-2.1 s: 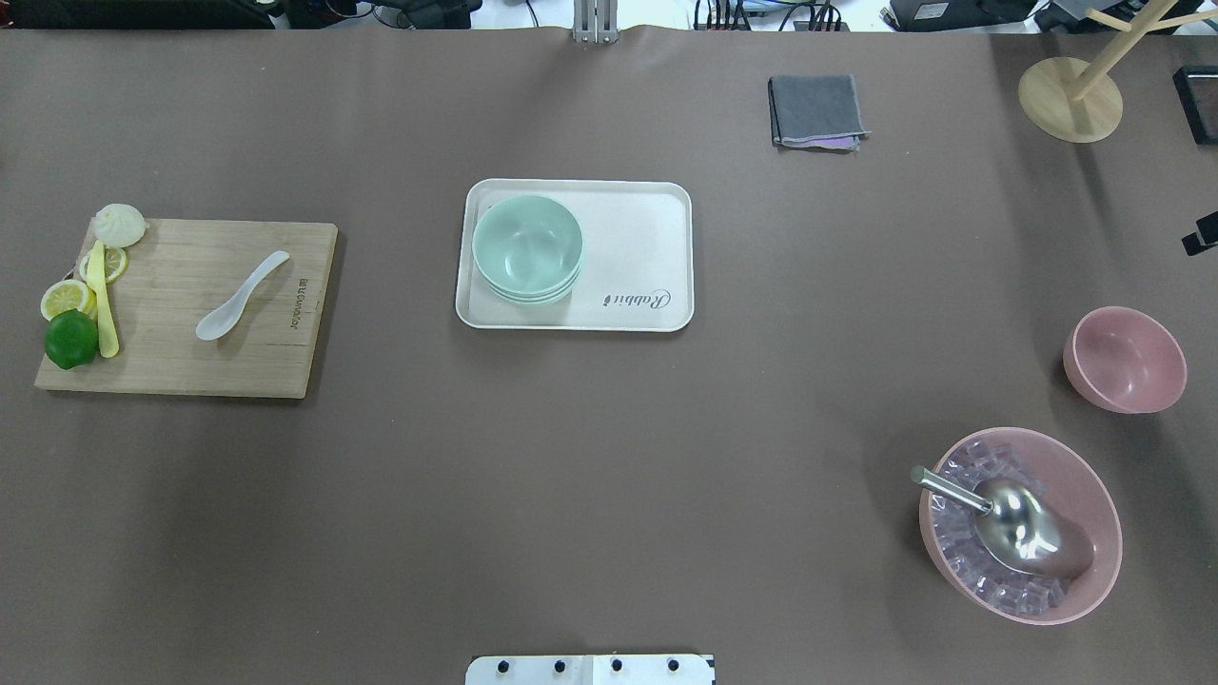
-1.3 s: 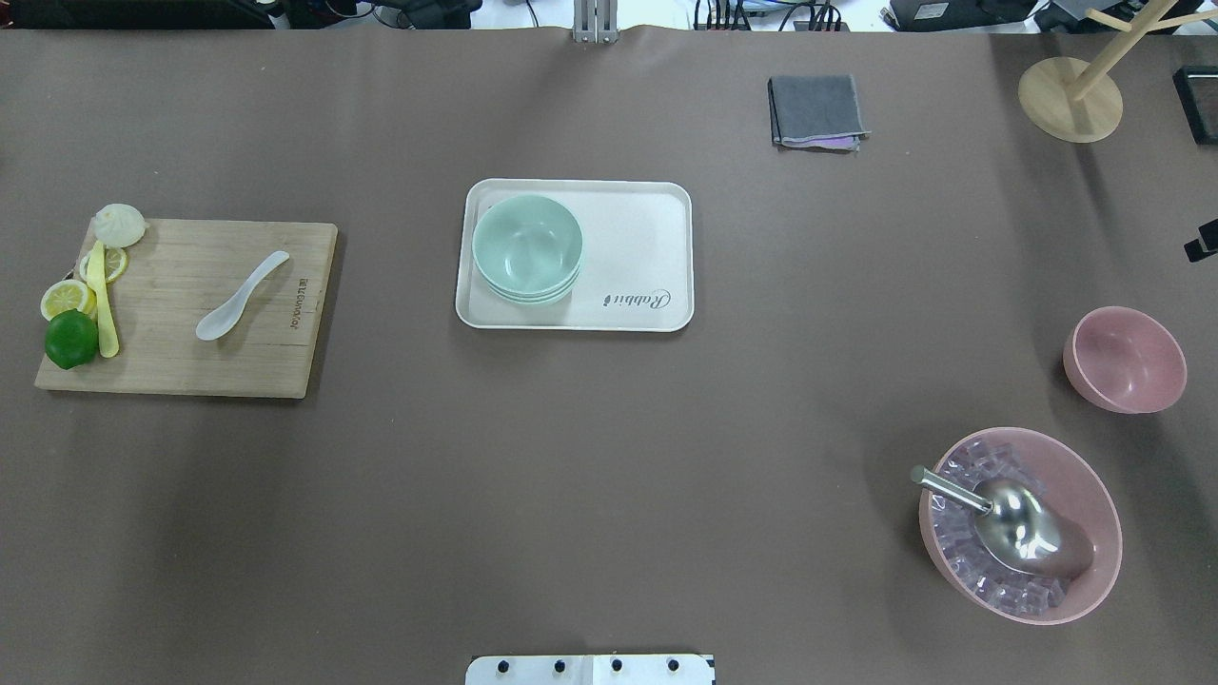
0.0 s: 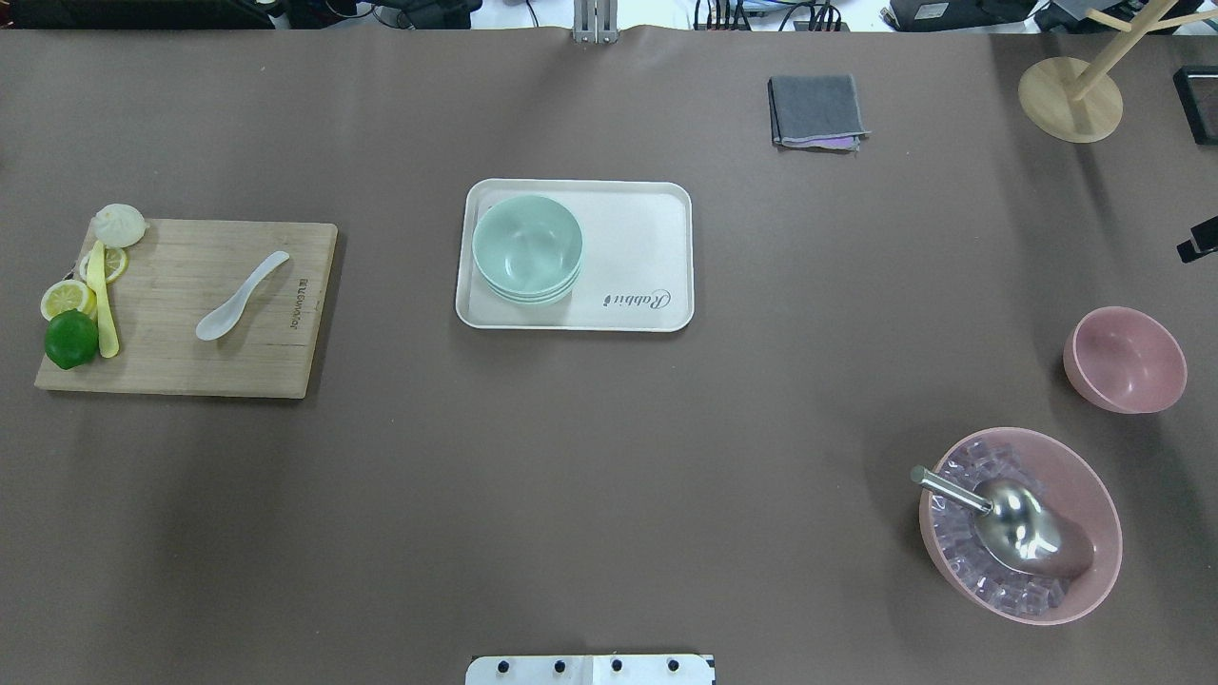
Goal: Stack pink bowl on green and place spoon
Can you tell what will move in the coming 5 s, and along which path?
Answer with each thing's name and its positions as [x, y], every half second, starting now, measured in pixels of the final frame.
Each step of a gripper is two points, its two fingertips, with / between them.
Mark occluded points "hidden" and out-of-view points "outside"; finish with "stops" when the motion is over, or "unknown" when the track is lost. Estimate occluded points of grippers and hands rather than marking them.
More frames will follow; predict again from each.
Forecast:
small pink bowl: [1125, 360] [1125, 360] [1125, 360] [1125, 360] [1125, 360] [1085, 332] [925, 255] [684, 200] [541, 208] [507, 218] [519, 234]
robot's left gripper: outside outside outside outside outside outside outside/[38, 215] [91, 200]/[142, 221] [136, 215]/[185, 239] [155, 223]/[203, 248] [180, 237]/[226, 262]
robot's right gripper: [1175, 261]/outside [1154, 273]/outside [1127, 312]/[1189, 297] [1115, 332]/[1171, 315] [1117, 353]/[1157, 340] [1119, 343]/[1122, 342] [977, 241]/[979, 241] [720, 226]/[723, 227] [576, 242]/[579, 244] [554, 242]/[557, 244] [560, 249]/[567, 252]

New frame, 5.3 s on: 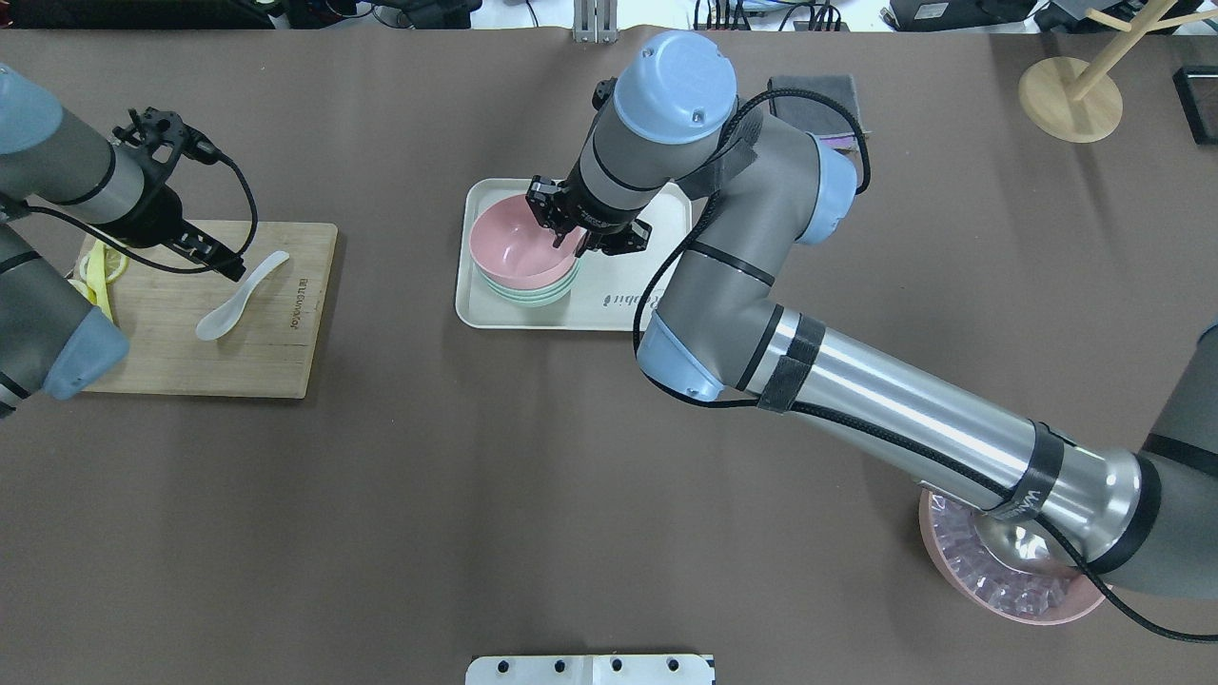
white soup spoon: [240, 297] [247, 298] [255, 300] [324, 263] [468, 225] [517, 231] [526, 231] [521, 227] stops
robot's left gripper: [200, 256]/[244, 281] [225, 281]/[260, 301] [258, 290]/[265, 294] [320, 256]/[324, 257] [461, 213]/[466, 214] [521, 219]/[526, 219] [530, 205]/[535, 205] [375, 226]/[431, 237] [150, 230]/[214, 248] outside/[27, 255] outside
robot's right gripper: [562, 235]/[593, 248] [581, 206]/[649, 237] [626, 209]/[695, 238] [704, 215]/[771, 240] [860, 206]/[924, 220] [922, 214]/[986, 222] [930, 214]/[995, 222] [960, 220]/[1024, 227] [1058, 220]/[1122, 219] [1165, 229]/outside [1211, 251]/outside

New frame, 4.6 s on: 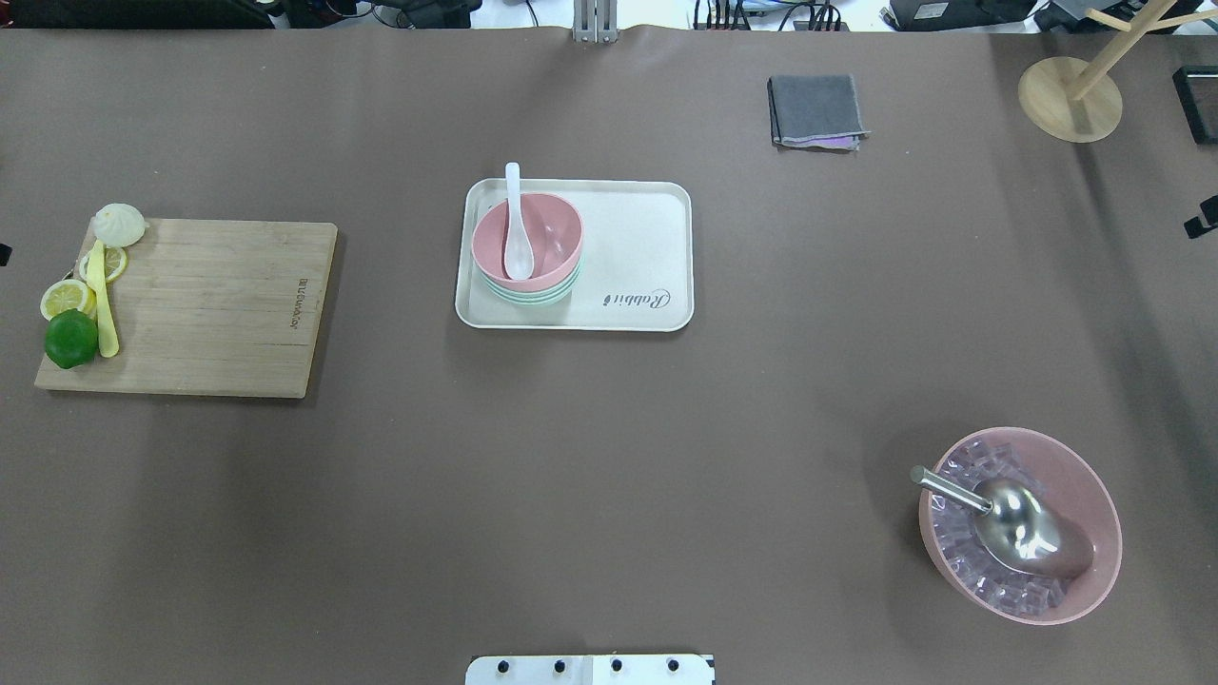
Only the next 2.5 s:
robot's left gripper: outside/[8, 256] outside outside stops
robot's right gripper: [1177, 235]/outside [1212, 252]/outside stops

